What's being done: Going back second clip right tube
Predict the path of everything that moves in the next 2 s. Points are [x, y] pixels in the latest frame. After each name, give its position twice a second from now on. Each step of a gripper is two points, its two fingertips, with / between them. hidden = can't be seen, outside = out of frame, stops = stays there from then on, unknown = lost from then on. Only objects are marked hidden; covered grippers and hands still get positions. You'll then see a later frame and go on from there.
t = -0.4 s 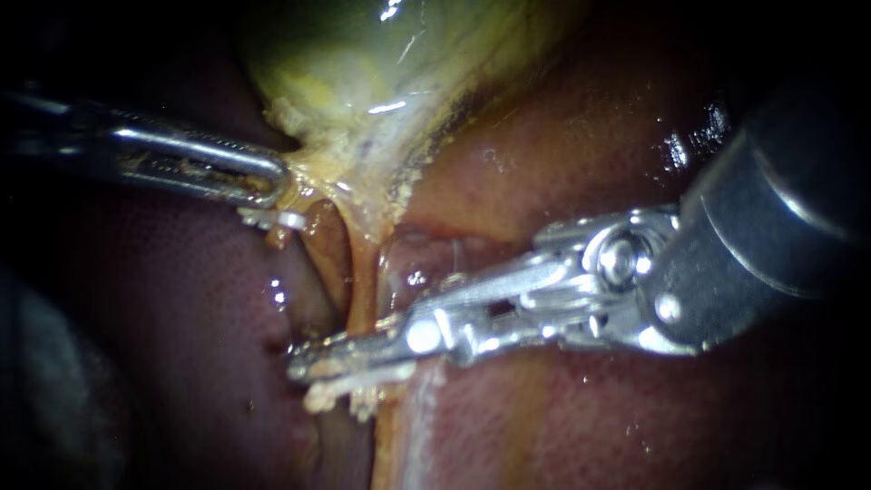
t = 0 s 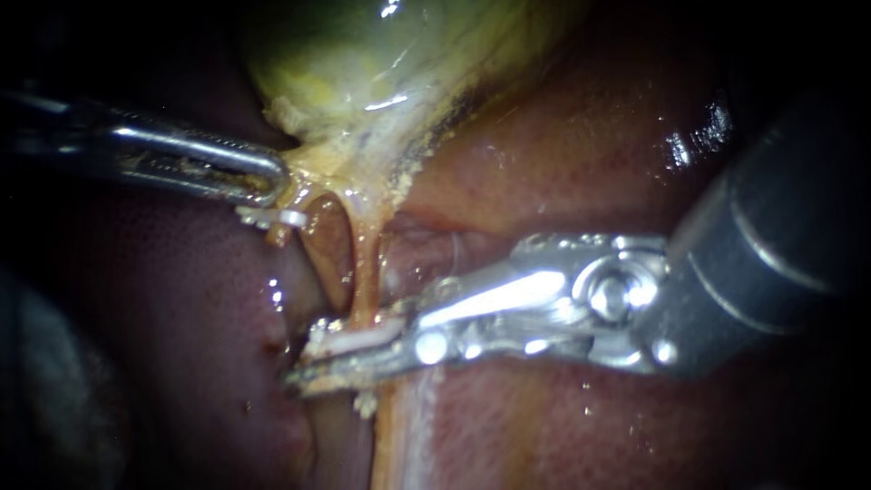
white surgical clip: [354, 333] [382, 332] [384, 335] stops
right gripper: [313, 331]/[293, 382] [354, 286]/[338, 365] [417, 270]/[405, 356] [479, 254]/[473, 346] [529, 241]/[527, 339]

